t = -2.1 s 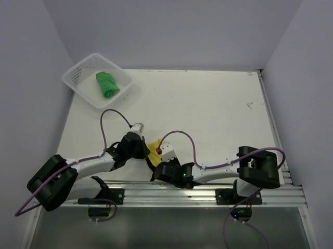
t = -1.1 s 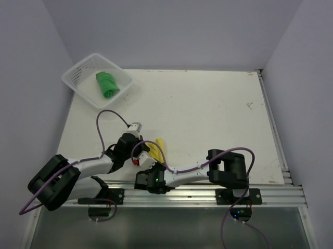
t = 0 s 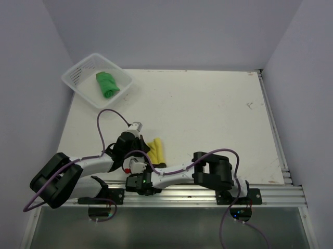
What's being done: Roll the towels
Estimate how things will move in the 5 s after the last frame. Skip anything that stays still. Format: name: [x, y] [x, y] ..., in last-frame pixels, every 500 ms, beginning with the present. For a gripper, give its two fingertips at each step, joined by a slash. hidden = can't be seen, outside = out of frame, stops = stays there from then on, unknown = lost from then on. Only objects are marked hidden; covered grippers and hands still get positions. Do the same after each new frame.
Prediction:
robot's left gripper: [149, 148]/[149, 148] [151, 146]/[154, 146] [155, 142]/[158, 143] [159, 146]/[161, 147] stops
robot's right gripper: [163, 166]/[163, 166] [163, 166]/[163, 165] [163, 165]/[163, 165] [163, 165]/[163, 165] [165, 165]/[166, 162] [161, 171]/[166, 164] [163, 167]/[169, 162] [162, 158]/[168, 156] [161, 161]/[167, 160] [164, 162]/[165, 162] [164, 163]/[165, 163]

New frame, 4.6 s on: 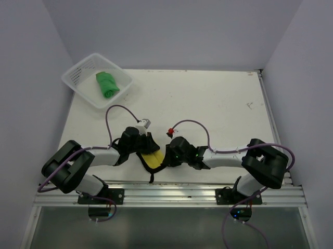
robot's left gripper: [157, 147]/[159, 147] [157, 142]/[160, 142] [148, 141]/[151, 142] [142, 153]/[143, 153] [143, 150]/[144, 150] [143, 149]/[144, 149] [143, 148]/[144, 148] [143, 149]/[144, 148] [144, 147]/[145, 147] [147, 143]/[149, 143] [154, 141]/[156, 141]

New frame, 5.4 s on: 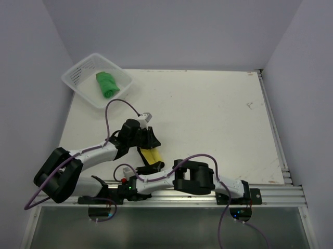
robot's left gripper: [158, 143]/[160, 143] [156, 148]/[158, 149] [155, 151]/[157, 151] [155, 151]/[157, 151] [155, 151]/[157, 152] [155, 151]/[157, 152] [155, 151]/[157, 152] [154, 152]/[156, 152] [154, 152]/[156, 152] [153, 145]/[156, 145] [149, 134]/[153, 134]
robot's right gripper: [160, 164]/[160, 163] [160, 164]/[160, 163] [160, 164]/[160, 163] [160, 167]/[162, 162] [157, 174]/[162, 167] [157, 174]/[165, 165] [156, 161]/[164, 157] [156, 165]/[163, 162] [158, 166]/[160, 166] [157, 166]/[159, 165] [162, 162]/[164, 161]

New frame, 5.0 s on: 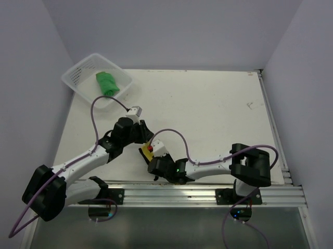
robot's left gripper: [149, 134]/[153, 134] [147, 139]/[151, 139] [147, 147]/[151, 147] [148, 150]/[151, 150] [146, 149]/[150, 150] [150, 154]/[153, 154] [149, 157]/[152, 157] stops
robot's right gripper: [162, 163]/[164, 161] [158, 165]/[159, 163] [157, 166]/[157, 165] [156, 167]/[156, 165] [156, 167]/[156, 165] [156, 167]/[156, 165] [156, 167]/[157, 165] [154, 170]/[156, 167] [156, 173]/[160, 168] [156, 170]/[162, 165] [154, 166]/[161, 163]

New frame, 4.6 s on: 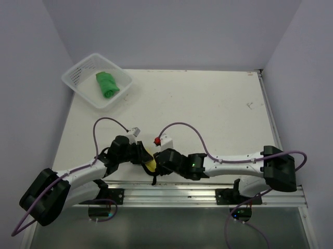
yellow towel with black trim: [150, 162] [149, 162] [149, 162] [148, 161] [147, 159] [151, 156] [154, 156] [154, 157] stops
robot's left gripper: [150, 157]/[152, 157] [149, 158]/[152, 157] [149, 158]/[152, 158] [148, 157]/[151, 157] [146, 146]/[150, 146] [146, 147]/[150, 147] [149, 145]/[152, 145] [151, 150]/[154, 150] [150, 152]/[154, 152] stops
robot's right gripper: [157, 167]/[163, 163] [155, 167]/[162, 164] [153, 170]/[160, 168] [154, 171]/[156, 170] [153, 171]/[155, 169] [158, 161]/[160, 159] [158, 161]/[160, 159] [158, 161]/[160, 159] [158, 163]/[161, 161] [156, 166]/[162, 161] [161, 155]/[161, 155]

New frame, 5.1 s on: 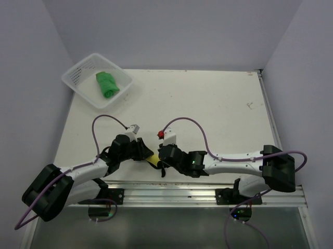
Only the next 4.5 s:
yellow towel with black trim: [153, 159] [152, 160] [152, 160] [151, 160] [149, 159] [149, 159] [149, 159] [147, 158] [144, 159] [143, 157]
robot's left gripper: [149, 153]/[153, 153] [149, 153]/[153, 153] [149, 153]/[153, 153] [149, 153]/[152, 153] [148, 154]/[151, 154] [146, 152]/[151, 152] [137, 147]/[145, 146] [136, 151]/[147, 149] [137, 153]/[149, 152] [139, 158]/[151, 157]
robot's right gripper: [161, 156]/[161, 156] [158, 165]/[158, 165] [158, 164]/[163, 162] [158, 164]/[165, 161] [154, 167]/[159, 165] [154, 167]/[155, 167] [155, 167]/[156, 167] [152, 166]/[153, 166] [149, 167]/[150, 166] [147, 168]/[149, 167]

